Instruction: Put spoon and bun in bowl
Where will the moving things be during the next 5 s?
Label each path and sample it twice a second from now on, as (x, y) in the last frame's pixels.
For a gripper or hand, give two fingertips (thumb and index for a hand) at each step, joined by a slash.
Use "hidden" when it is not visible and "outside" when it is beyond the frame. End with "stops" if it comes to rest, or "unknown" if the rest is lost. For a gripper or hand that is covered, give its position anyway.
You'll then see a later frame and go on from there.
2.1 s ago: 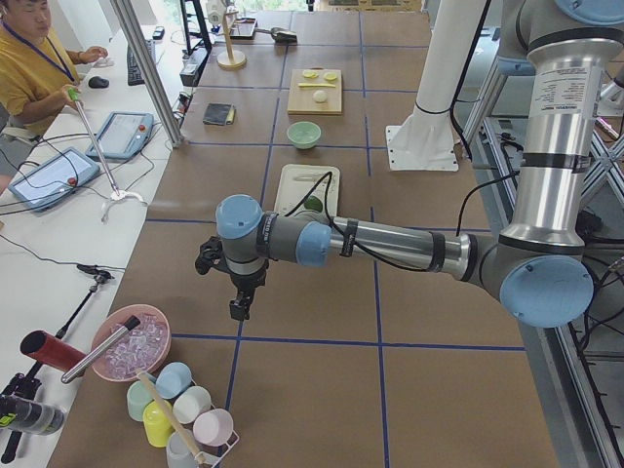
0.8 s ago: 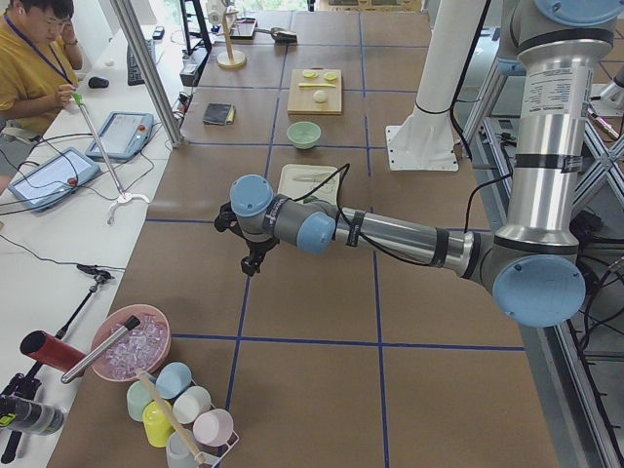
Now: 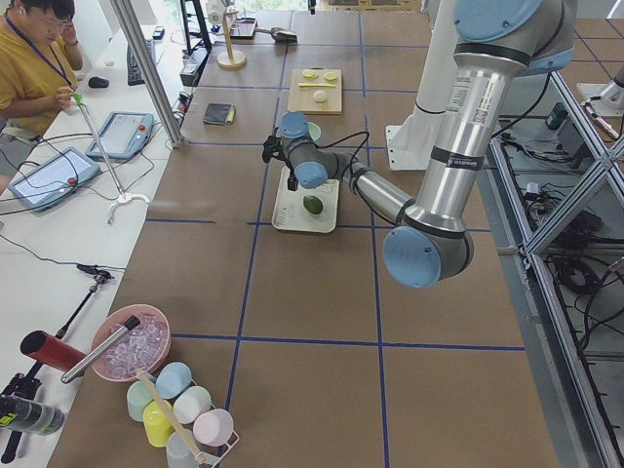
white spoon: (307, 178) (307, 178) (307, 178) (307, 178) (307, 178) (307, 178) (306, 169) (305, 146) (303, 124) (299, 127) (295, 131)
hand on the right: (69, 36)/(70, 25) (70, 37)/(71, 26) (71, 38)/(71, 27) (71, 38)/(71, 27) (71, 38)/(71, 27) (71, 38)/(71, 27) (74, 44)/(75, 35) (80, 58)/(84, 54) (85, 72)/(93, 72) outside outside
robot's left gripper: (294, 189)/(302, 168) (307, 181)/(312, 163) (308, 184)/(311, 168) (307, 185)/(311, 170) (308, 183)/(311, 170) (308, 185)/(311, 173) (308, 181)/(309, 177) (304, 165)/(305, 162) (299, 128)/(300, 125) (298, 130)/(299, 127) (295, 138)/(298, 123)
robot's right gripper: (314, 15)/(312, 8) (314, 15)/(312, 9) (314, 16)/(312, 10) (314, 17)/(312, 11) (314, 18)/(312, 11) (315, 18)/(313, 12) (315, 19)/(313, 13) (314, 19)/(313, 13) (313, 19)/(309, 15) (316, 24)/(312, 21) (316, 38)/(314, 34)

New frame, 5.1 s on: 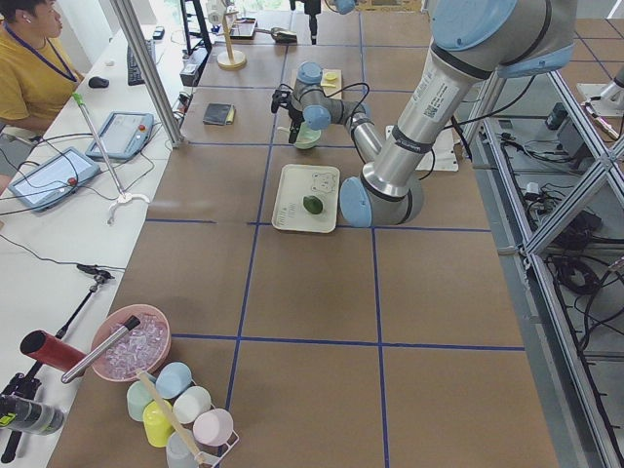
robot's left gripper: (292, 142)/(296, 127) (289, 153)/(294, 137) (289, 152)/(294, 135) (289, 152)/(294, 135) (289, 154)/(294, 137) (289, 154)/(294, 137) (289, 155)/(294, 137) (289, 156)/(294, 137) (288, 157)/(293, 138) (277, 170)/(285, 152) (253, 198)/(269, 179)
robot's right gripper: (315, 45)/(314, 41) (319, 78)/(320, 70) (322, 93)/(323, 83) (321, 101)/(322, 90) (320, 98)/(320, 95) (307, 99)/(308, 97) (305, 120)/(305, 119) (305, 127)/(308, 121) (296, 113)/(302, 104) (290, 84)/(294, 75) (287, 43)/(288, 34)

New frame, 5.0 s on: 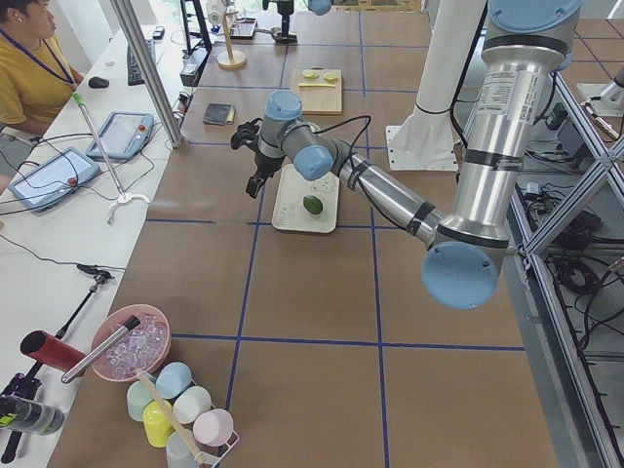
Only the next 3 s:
robot's left gripper: (253, 198)/(269, 179) (237, 243)/(260, 223) (248, 273)/(270, 249) (257, 300)/(276, 273) (266, 307)/(284, 278) (250, 319)/(267, 288) (278, 335)/(288, 300)
robot's right gripper: (287, 43)/(288, 34) (299, 10)/(298, 0) (307, 3)/outside (314, 2)/outside stops

